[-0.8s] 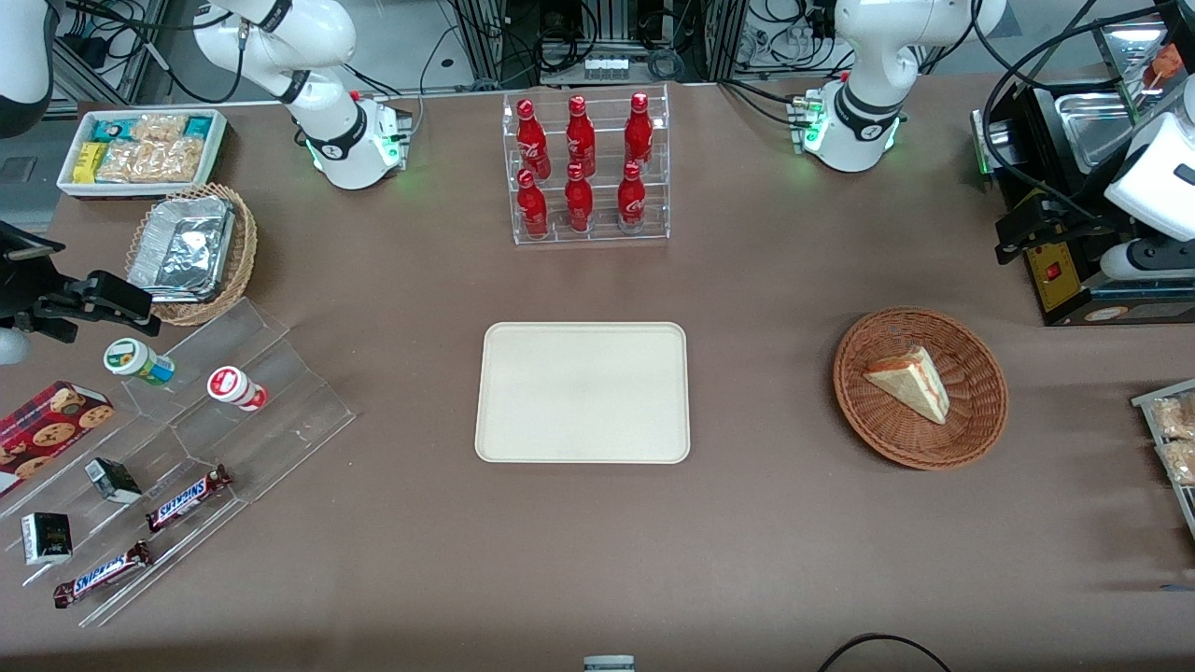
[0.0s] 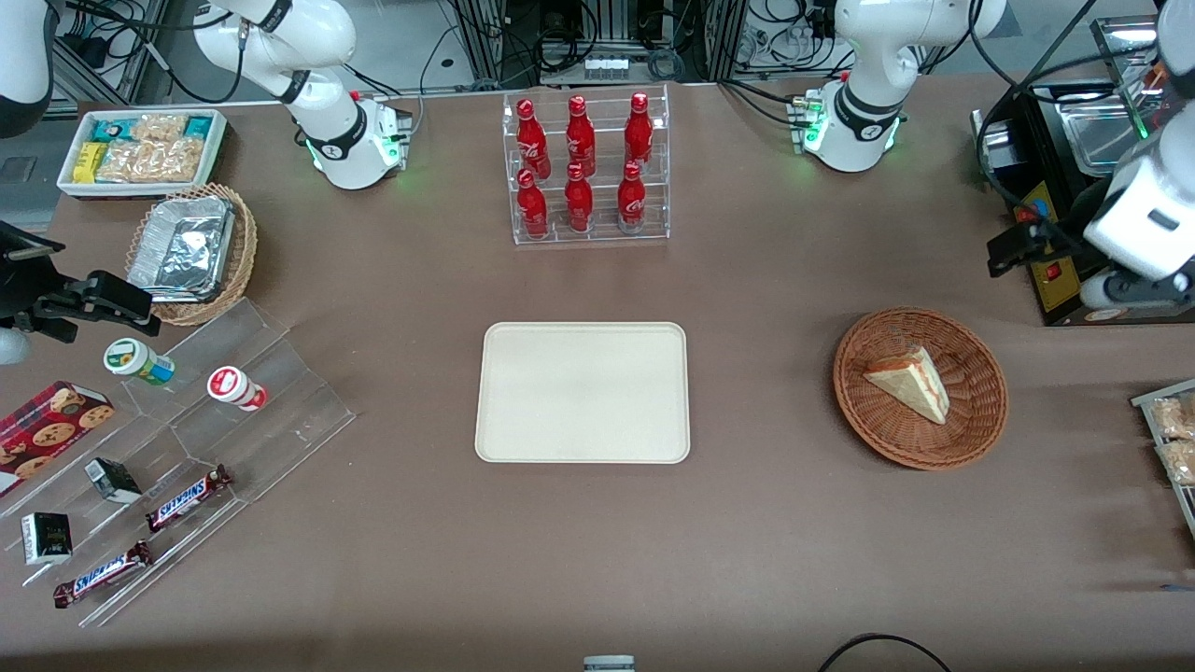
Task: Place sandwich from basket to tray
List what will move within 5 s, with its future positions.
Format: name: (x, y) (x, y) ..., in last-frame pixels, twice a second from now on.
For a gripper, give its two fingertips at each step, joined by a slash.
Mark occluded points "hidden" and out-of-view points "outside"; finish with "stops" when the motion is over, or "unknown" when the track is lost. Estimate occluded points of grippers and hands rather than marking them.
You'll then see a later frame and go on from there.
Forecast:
triangular sandwich: (909, 383) (909, 383) (909, 383) (909, 383) (909, 383) (909, 383) (904, 382) (852, 380) (777, 384) (708, 392) (650, 399)
gripper: (996, 270)/(1073, 264) (974, 331)/(1038, 316) (933, 360)/(986, 340) (915, 380)/(951, 349) (899, 385)/(928, 350) (898, 377)/(916, 356) (905, 372)/(919, 360) (848, 355)/(865, 346) (738, 350)/(757, 346) (664, 365)/(681, 364) (644, 371)/(660, 371)

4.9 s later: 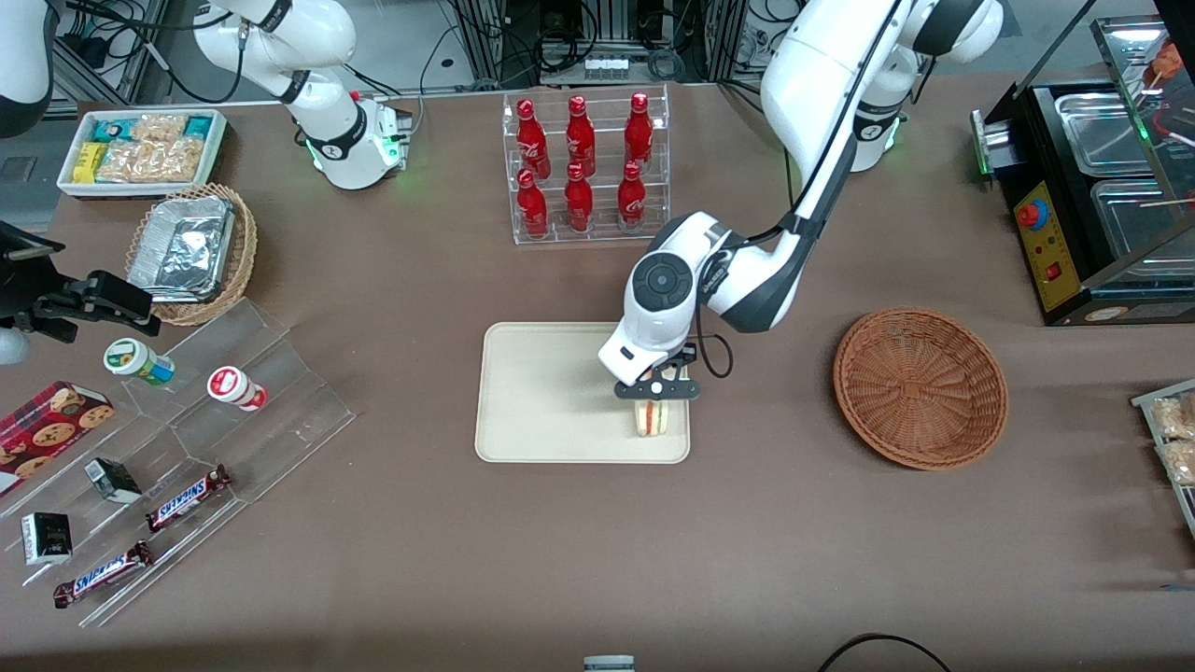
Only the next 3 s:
gripper: (644, 370)/(660, 370) (645, 371)/(661, 372) (634, 372)/(670, 374) (685, 376)/(743, 373) (820, 362)/(885, 353) (926, 335)/(994, 327) (983, 281)/(1056, 274)

